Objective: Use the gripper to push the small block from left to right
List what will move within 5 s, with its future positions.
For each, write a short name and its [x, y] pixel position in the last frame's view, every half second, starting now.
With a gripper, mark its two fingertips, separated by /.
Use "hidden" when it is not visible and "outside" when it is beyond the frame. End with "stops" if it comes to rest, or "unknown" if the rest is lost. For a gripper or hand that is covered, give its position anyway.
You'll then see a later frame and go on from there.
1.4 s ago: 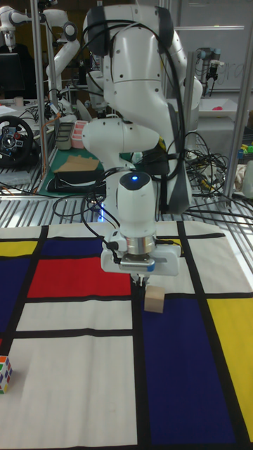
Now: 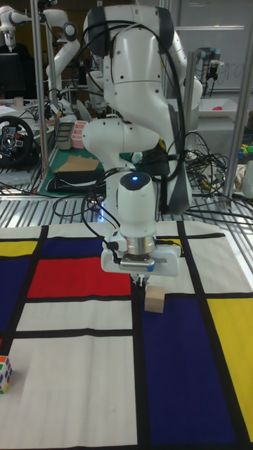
small wooden block: [155, 299] [155, 299] [156, 300] [158, 300] [160, 300] stops
robot gripper: [139, 297]/[143, 297] [139, 297]/[143, 297] [140, 298]/[144, 298] [142, 299]/[146, 299] [145, 300]/[149, 300] [137, 297]/[141, 298] [128, 294]/[132, 294] [118, 290]/[122, 290] [101, 273]/[106, 273] [85, 256]/[89, 256] [80, 247]/[85, 247]

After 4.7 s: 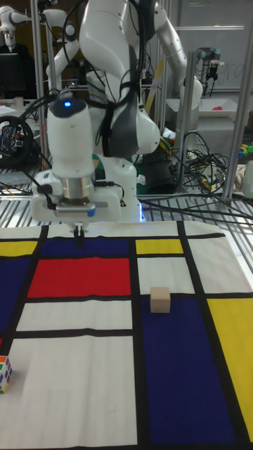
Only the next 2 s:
robot gripper: [78, 249]/[83, 249] [82, 246]/[87, 246] [86, 244]/[91, 244] [90, 247]/[95, 247] [92, 250]/[97, 250]

